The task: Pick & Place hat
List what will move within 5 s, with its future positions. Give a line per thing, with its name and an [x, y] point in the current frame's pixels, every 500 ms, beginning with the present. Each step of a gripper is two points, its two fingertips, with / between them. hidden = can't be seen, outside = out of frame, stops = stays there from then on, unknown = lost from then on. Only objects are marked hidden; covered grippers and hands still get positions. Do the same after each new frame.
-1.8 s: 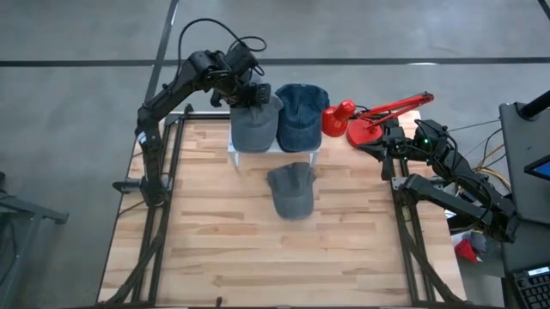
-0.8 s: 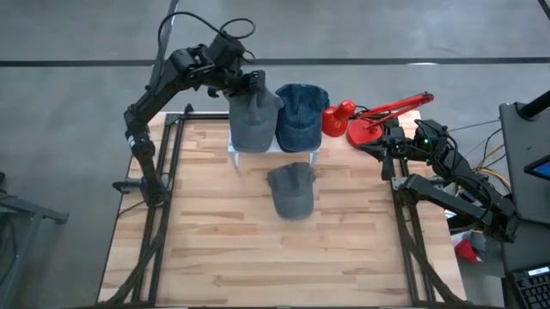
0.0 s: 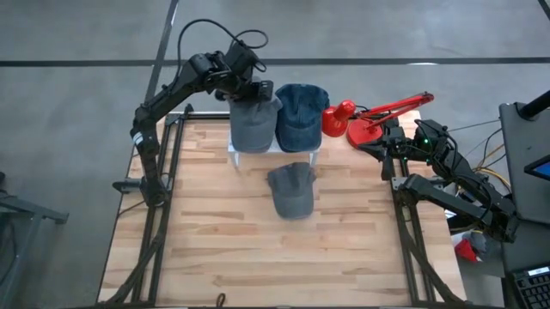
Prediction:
robot's left gripper: [255, 97]/[262, 97] [258, 89]/[265, 89] [259, 90]/[266, 90] [261, 94]/[267, 95] [263, 86]/[269, 87] [216, 84]/[224, 85] [207, 89]/[214, 90] [230, 95]/[236, 95] [245, 93]/[250, 93] [248, 97]/[254, 96] [247, 97]/[253, 97]

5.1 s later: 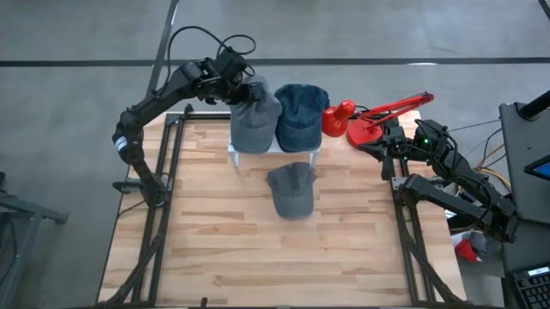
robot's left gripper: [246, 97]/[252, 97] [238, 90]/[244, 90] [250, 87]/[256, 88] [258, 90]/[264, 91] [260, 88]/[265, 89] [267, 97]/[273, 98] [279, 151]/[284, 152] [288, 182]/[294, 182] [301, 189]/[306, 191] [300, 183]/[306, 184] [291, 183]/[307, 185]

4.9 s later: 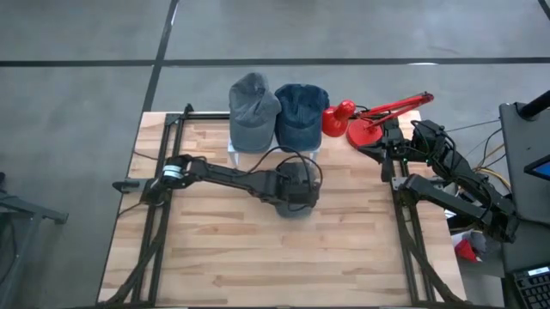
gray baseball cap: [292, 190] [292, 190] [293, 193] [289, 209] [271, 229] [258, 226] [251, 217] [260, 193] [259, 160] [256, 125] [254, 112]
robot's left gripper: [293, 182]/[308, 184] [291, 186]/[306, 186] [287, 187]/[302, 188] [280, 214]/[294, 216] [264, 234]/[271, 235] [264, 227]/[265, 227] [245, 221]/[246, 221] [260, 194]/[260, 194] [261, 149]/[262, 149] [249, 111]/[250, 112] [255, 107]/[255, 108]

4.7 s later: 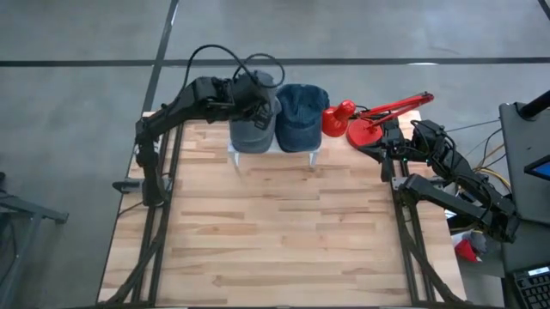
robot's left gripper: [249, 105]/[249, 106] [254, 110]/[254, 110] [256, 111]/[256, 112] [253, 109]/[261, 113] [249, 104]/[259, 109] [250, 93]/[260, 97] [245, 94]/[253, 102] [244, 106]/[250, 113] [234, 130]/[238, 137] [222, 144]/[225, 150] [214, 149]/[216, 154]

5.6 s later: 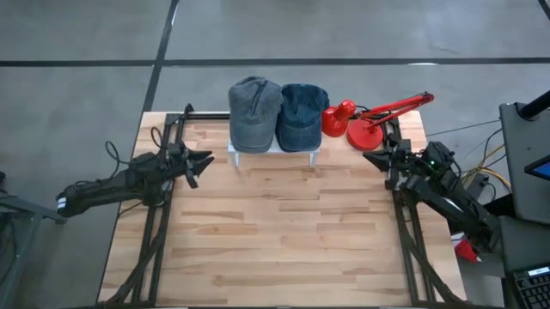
robot's right gripper: [364, 155]/[364, 155] [353, 157]/[353, 157] [356, 145]/[356, 145] stops

